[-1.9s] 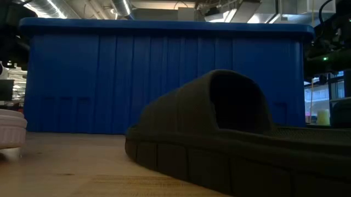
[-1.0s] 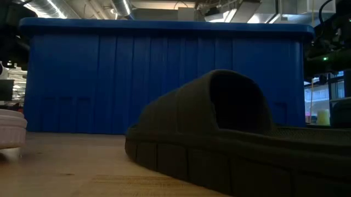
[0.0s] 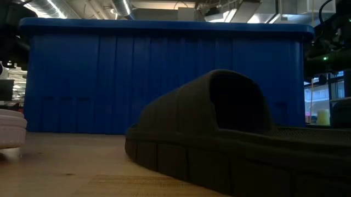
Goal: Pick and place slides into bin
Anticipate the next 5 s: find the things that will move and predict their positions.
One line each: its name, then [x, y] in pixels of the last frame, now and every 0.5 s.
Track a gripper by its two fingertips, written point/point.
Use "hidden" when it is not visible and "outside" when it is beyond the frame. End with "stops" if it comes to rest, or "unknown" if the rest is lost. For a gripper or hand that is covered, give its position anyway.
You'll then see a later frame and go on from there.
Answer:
dark slide sandal: [343, 115] [343, 115] [343, 115] [343, 115] [343, 115] [343, 115] [343, 115] [344, 115] [346, 115] hidden [293, 25]
right gripper: outside outside outside outside outside outside outside [309, 63]/[347, 65] [317, 76]/[349, 72] [313, 56]/[348, 51] [280, 16]/[304, 14]

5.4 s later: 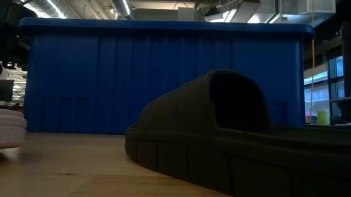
right gripper: outside outside [197, 47]/[211, 47] [196, 67]/[209, 67] [195, 82]/[208, 82] [189, 82]/[215, 82] [190, 65]/[214, 65] [196, 39]/[211, 39] [199, 25]/[210, 25] outside outside

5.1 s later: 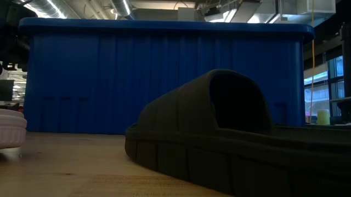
dark slide sandal: hidden hidden hidden hidden hidden hidden hidden hidden [250, 8] [230, 4] hidden

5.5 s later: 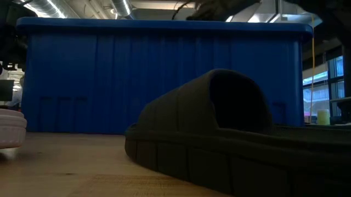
blue plastic bin: [163, 77] [164, 77] [165, 77] [166, 77] [166, 77] [166, 77] [166, 77] [167, 77] [176, 76] stops
right gripper: [192, 44]/[207, 44] [192, 65]/[207, 65] [192, 72]/[208, 72] [191, 74]/[210, 74] [186, 70]/[215, 70] [188, 52]/[215, 53] [190, 34]/[215, 35] [191, 19]/[219, 16] outside outside outside

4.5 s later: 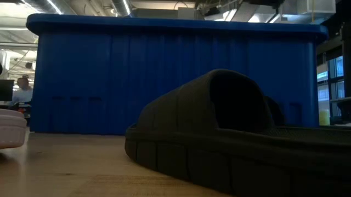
pink slide sandal: [11, 129] [11, 129] [11, 129] [11, 129] [11, 129] [11, 129] [11, 129] [11, 129] [10, 129] [7, 128] [5, 124]
left gripper: outside outside outside outside outside outside outside outside [13, 50]/[53, 58] [1, 79]/[39, 77] [0, 82]/[36, 81]

